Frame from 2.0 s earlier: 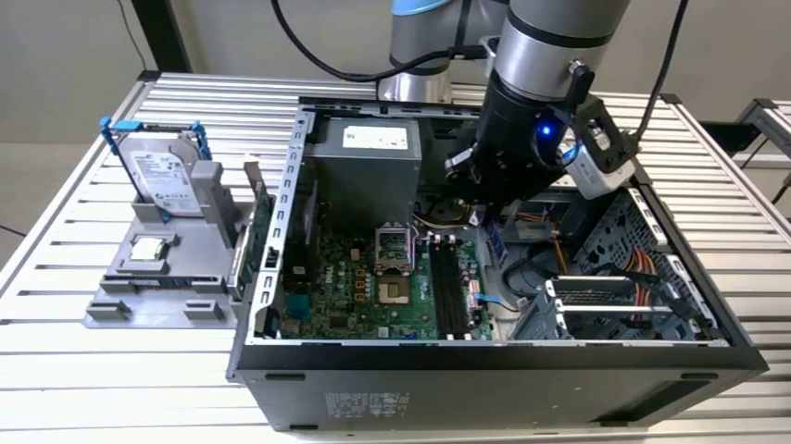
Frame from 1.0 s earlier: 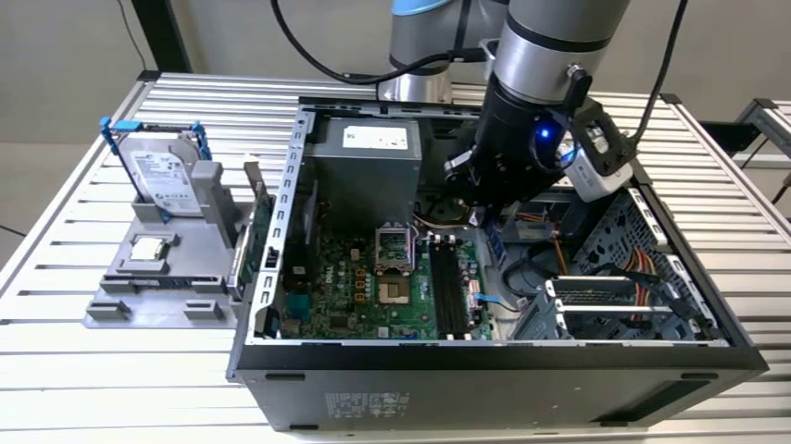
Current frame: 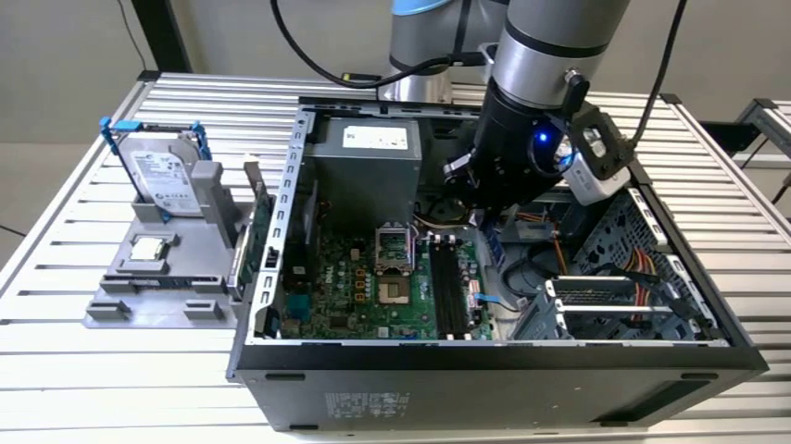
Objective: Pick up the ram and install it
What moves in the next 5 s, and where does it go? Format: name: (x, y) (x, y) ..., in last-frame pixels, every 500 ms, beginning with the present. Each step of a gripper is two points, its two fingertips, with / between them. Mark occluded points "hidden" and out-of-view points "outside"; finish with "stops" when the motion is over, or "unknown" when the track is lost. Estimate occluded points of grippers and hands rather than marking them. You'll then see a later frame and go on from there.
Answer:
blue RAM stick: (487, 231) (487, 232) (487, 233) (487, 233) (487, 233) (486, 236) (485, 239) (484, 241) (483, 243) stops

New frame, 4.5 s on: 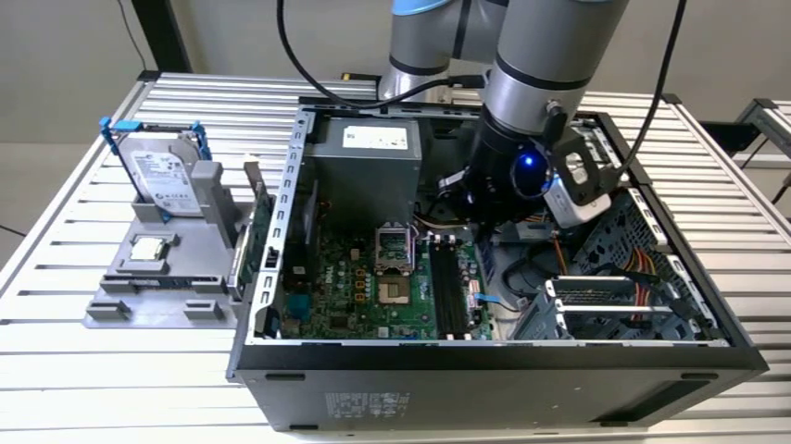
blue RAM stick: (481, 245) (480, 247) (480, 248) (480, 249) (480, 250) (481, 253) (481, 257) (482, 261) (481, 264) stops
gripper: (480, 238)/(480, 238) (479, 240)/(479, 240) (479, 241)/(479, 241) (479, 241)/(479, 241) (479, 243)/(479, 243) (479, 246)/(479, 246) (480, 250)/(480, 250) (480, 253)/(480, 253) (479, 256)/(479, 256) stops

